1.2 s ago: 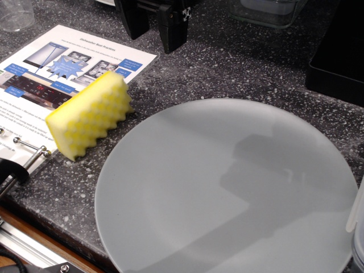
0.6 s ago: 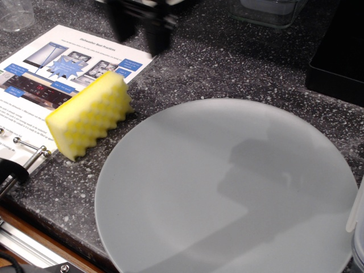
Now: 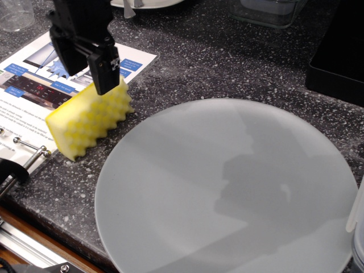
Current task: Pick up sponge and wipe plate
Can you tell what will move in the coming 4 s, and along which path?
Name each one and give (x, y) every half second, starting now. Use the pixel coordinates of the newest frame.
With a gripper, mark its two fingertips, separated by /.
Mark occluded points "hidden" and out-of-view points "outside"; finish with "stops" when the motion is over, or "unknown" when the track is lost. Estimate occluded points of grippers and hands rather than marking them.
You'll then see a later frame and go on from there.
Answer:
yellow sponge: (90, 115) (90, 115) (89, 115) (129, 103) (169, 91) (166, 128) (187, 146) (223, 175) (257, 198)
black robot gripper: (78, 72)/(106, 92) (77, 88)/(104, 107) (78, 101)/(101, 114) (120, 87)/(137, 97) (162, 73)/(173, 80) (166, 115)/(177, 121) (187, 139)/(199, 148) (224, 171)/(239, 181) (258, 195)/(276, 206)

